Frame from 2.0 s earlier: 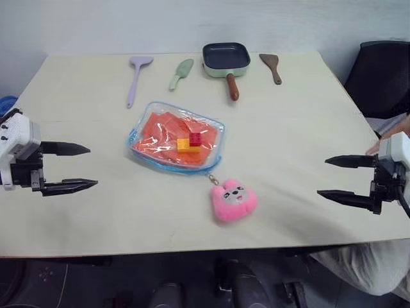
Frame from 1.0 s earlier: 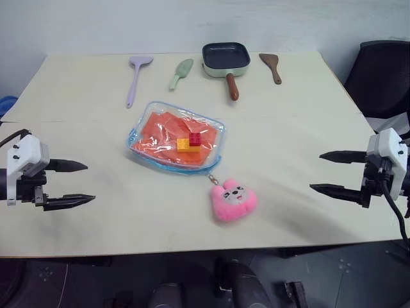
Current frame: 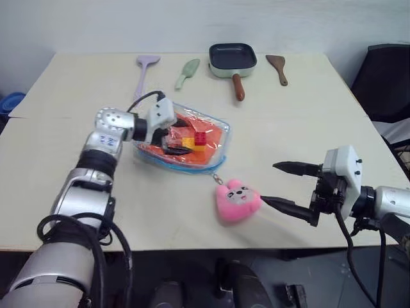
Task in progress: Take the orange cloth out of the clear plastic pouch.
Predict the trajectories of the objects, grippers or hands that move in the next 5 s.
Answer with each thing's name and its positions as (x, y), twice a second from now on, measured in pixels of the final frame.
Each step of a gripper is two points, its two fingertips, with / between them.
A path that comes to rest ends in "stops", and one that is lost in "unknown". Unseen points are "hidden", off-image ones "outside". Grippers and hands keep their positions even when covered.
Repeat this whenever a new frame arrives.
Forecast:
red and yellow toy blocks: (195, 142) (200, 144) (184, 134) (115, 139) (52, 184) (53, 184) (53, 184) hidden hidden (53, 184) (53, 184)
clear plastic pouch with blue trim: (182, 138) (182, 138) (182, 138) (178, 138) (182, 138) (182, 138) (182, 138) (182, 138) (183, 144) (183, 155) (187, 157)
orange cloth: (181, 138) (181, 138) (181, 138) (178, 138) (181, 138) (181, 138) (181, 138) (181, 138) (182, 144) (182, 155) (186, 156)
left gripper: (190, 125)/(194, 151) (207, 133)/(213, 161) (188, 128)/(195, 144) (120, 134)/(128, 145) (58, 179)/(69, 184) (41, 116)/(69, 140) (139, 123)/(142, 151) (156, 130)/(156, 157) (163, 164)/(163, 169) (174, 180)/(175, 184) (177, 183)/(177, 187)
right gripper: (272, 166)/(259, 197) (283, 164)/(265, 196) (277, 159)/(261, 192) (256, 162)/(247, 196) (240, 167)/(237, 201) (242, 168)/(238, 201) (244, 164)/(235, 198) (248, 165)/(235, 198) (248, 168)/(236, 201) (248, 171)/(237, 205) (249, 171)/(238, 205)

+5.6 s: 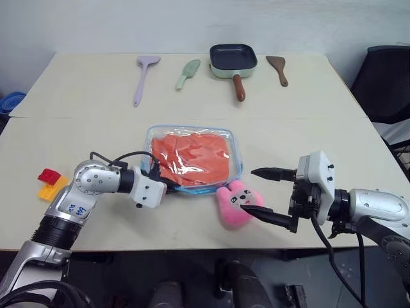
clear plastic pouch with blue trim: (192, 159) (192, 159) (192, 159) (192, 159) (193, 159) (194, 158) (198, 157) (211, 156) (211, 169) stops
orange cloth: (190, 158) (190, 158) (190, 158) (190, 158) (191, 158) (193, 158) (196, 157) (210, 156) (208, 170) (207, 170) (211, 170)
pink plush keychain: (239, 203) (239, 203) (239, 203) (239, 206) (229, 209) (226, 206) (219, 200) (179, 188) (129, 200) (140, 198) (142, 201)
left gripper: (180, 186)/(179, 190) (174, 171)/(172, 194) (232, 189)/(220, 210) (239, 200)/(227, 212) (225, 207)/(221, 212) (222, 204)/(218, 209) (214, 197)/(211, 203) (170, 182)/(169, 189) (118, 193)/(119, 202) (126, 179)/(132, 197) (118, 142)/(129, 165)
right gripper: (250, 172)/(240, 205) (258, 171)/(249, 205) (268, 179)/(260, 214) (269, 176)/(259, 210) (260, 162)/(253, 191) (235, 167)/(236, 182) (237, 177)/(237, 180) (249, 182)/(249, 185) (259, 188)/(261, 195) (260, 180)/(260, 203) (263, 173)/(256, 204)

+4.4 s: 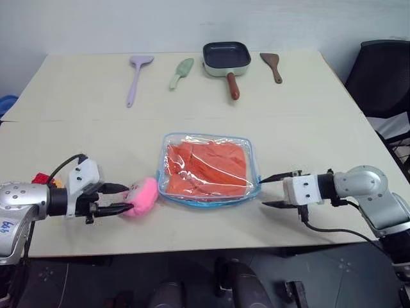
clear plastic pouch with blue trim: (209, 170) (213, 170) (213, 169) (213, 168) (213, 169) (220, 169) (227, 164) (228, 163) stops
orange cloth: (206, 170) (211, 170) (211, 169) (212, 169) (212, 169) (217, 169) (223, 165) (224, 164) stops
pink plush keychain: (140, 198) (142, 201) (142, 201) (142, 201) (142, 201) (143, 200) (154, 204) (158, 204) stops
left gripper: (129, 189)/(134, 206) (114, 139)/(126, 163) (135, 156)/(142, 172) (155, 172)/(158, 181) (172, 187)/(170, 190) (184, 185)/(183, 189) (197, 178)/(197, 184) (202, 182)/(202, 186) stops
right gripper: (259, 182)/(261, 203) (263, 173)/(257, 203) (262, 174)/(255, 204) (261, 175)/(252, 205) (259, 176)/(250, 205) (258, 178)/(250, 209) (251, 180)/(242, 207) (247, 175)/(234, 195) (237, 175)/(224, 196) (229, 176)/(215, 196) (233, 182)/(229, 191)

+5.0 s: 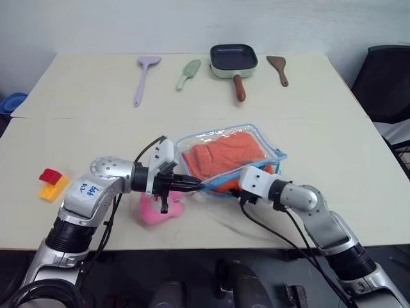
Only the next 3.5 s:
clear plastic pouch with blue trim: (229, 160) (230, 160) (237, 164) (251, 170) (236, 159) (228, 154) (231, 169) (231, 171)
orange cloth: (226, 162) (229, 162) (236, 177) (248, 216) (258, 225) (318, 186) (314, 163) (316, 168)
pink plush keychain: (161, 204) (162, 203) (163, 203) (166, 202) (171, 199) (171, 199) (167, 202) (167, 200)
left gripper: (204, 182)/(205, 187) (203, 181)/(204, 186) (202, 177)/(203, 182) (198, 163)/(200, 167) (185, 150)/(187, 153) (186, 167)/(188, 170) (190, 186)/(191, 195) (190, 176)/(190, 204)
right gripper: (233, 182)/(229, 191) (238, 184)/(237, 187) (247, 191)/(246, 194) (261, 227)/(261, 230) (274, 229)/(274, 232) (328, 189)/(327, 192) (328, 180)/(320, 186) (340, 176)/(312, 193)

